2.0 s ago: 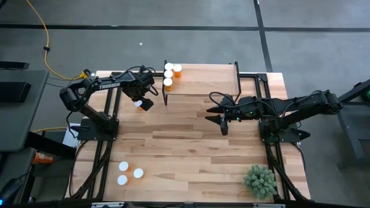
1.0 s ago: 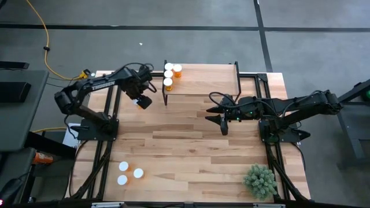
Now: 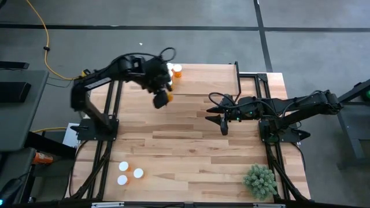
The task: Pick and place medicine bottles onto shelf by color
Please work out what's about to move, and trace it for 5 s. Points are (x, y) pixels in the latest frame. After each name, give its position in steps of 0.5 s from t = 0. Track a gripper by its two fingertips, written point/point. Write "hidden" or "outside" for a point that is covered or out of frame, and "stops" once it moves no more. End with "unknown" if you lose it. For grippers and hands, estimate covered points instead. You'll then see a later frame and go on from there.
orange pill bottle with white cap: (167, 95) hidden hidden hidden hidden (179, 79) hidden hidden hidden hidden hidden
robot's left gripper: (164, 90)/(167, 97) (178, 77)/(181, 84) (177, 75)/(180, 82) (179, 74)/(181, 81) (178, 73)/(182, 82) (182, 67)/(186, 77) (179, 74)/(180, 77) (178, 76)/(178, 76) (177, 77)/(177, 77) (180, 78)/(180, 78) (182, 73)/(182, 73)

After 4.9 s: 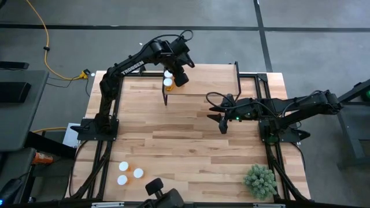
robot's left gripper: (182, 74)/(182, 74) (183, 66)/(183, 66) (163, 61)/(163, 61) (132, 79)/(132, 79) (142, 89)/(142, 89) (155, 97)/(155, 97) (161, 100)/(161, 100) (162, 99)/(162, 99) (162, 99)/(162, 99) (162, 99)/(162, 99) (161, 96)/(161, 96)
robot's right gripper: (207, 115)/(209, 110) (207, 115)/(209, 110) (207, 109)/(207, 108) (195, 93)/(195, 93) (189, 88)/(189, 88) (185, 83)/(185, 83) (183, 83)/(183, 83) (184, 81)/(184, 81) (182, 80)/(182, 80) (194, 94)/(194, 94) (204, 108)/(204, 108)

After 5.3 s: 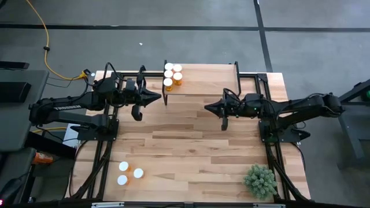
orange pill bottle with white cap: (139, 173) (139, 173) (139, 173) (139, 173) (139, 173) hidden hidden hidden hidden (162, 124) hidden
robot's left gripper: (161, 96)/(161, 96) (160, 97)/(160, 104) (154, 109)/(151, 123) (144, 148)/(138, 163) (140, 166)/(138, 181) (140, 167)/(138, 182) (141, 167)/(140, 180) (140, 169)/(138, 178) (148, 153)/(147, 161) (161, 120)/(162, 128) (168, 90)/(170, 99)
robot's right gripper: (205, 107)/(205, 107) (204, 107)/(204, 107) (204, 107)/(204, 107) (205, 109)/(205, 109) (207, 113)/(207, 113) (207, 114)/(207, 114) (207, 114)/(207, 114) (208, 113)/(208, 113) (208, 113)/(208, 113) (208, 110)/(208, 110) (210, 103)/(210, 103)

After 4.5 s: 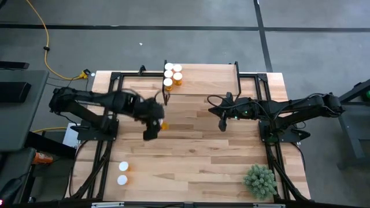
orange pill bottle with white cap: (162, 124) hidden hidden hidden hidden hidden (178, 88) stops
robot's left gripper: (161, 120)/(162, 128) (168, 90)/(170, 99) (178, 88)/(180, 95) (176, 83)/(179, 90) (177, 83)/(179, 90) (177, 84)/(179, 91) (178, 82)/(179, 92) (177, 79)/(180, 90) (180, 72)/(183, 83) (182, 61)/(186, 73) (175, 63)/(177, 71)

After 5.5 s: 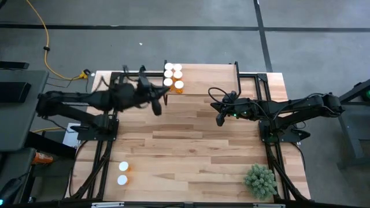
orange pill bottle with white cap: (168, 84) (168, 84) (168, 84) (169, 85) (171, 88) (173, 91) stops
robot's left gripper: (170, 87)/(170, 87) (180, 98)/(180, 98) (186, 97)/(186, 97) (183, 90)/(183, 90) (187, 100)/(187, 100) (169, 116)/(169, 116) (154, 127)/(152, 131) (135, 151)/(127, 162) (123, 159)/(117, 171) (127, 160)/(121, 172) (126, 159)/(120, 170)

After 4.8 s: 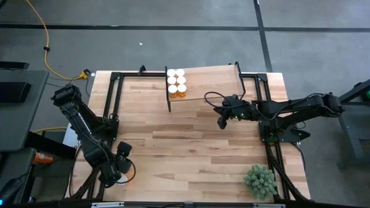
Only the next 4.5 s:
orange pill bottle with white cap: hidden hidden hidden hidden hidden (154, 132) (182, 111) hidden hidden (199, 90)
robot's left gripper: (127, 160)/(120, 172) (127, 159)/(120, 170) (128, 161)/(120, 171) (129, 162)/(122, 171) (129, 162)/(124, 169) (148, 137)/(143, 144) (179, 104)/(177, 114) (200, 83)/(200, 92) (200, 81)/(200, 90) (202, 77)/(203, 86)
robot's right gripper: (213, 109)/(213, 109) (213, 109)/(213, 109) (214, 109)/(214, 109) (214, 109)/(214, 109) (214, 109)/(214, 109) (213, 107)/(213, 107) (208, 101)/(208, 100) (216, 91)/(216, 91) (206, 89)/(206, 89) (205, 85)/(205, 85)

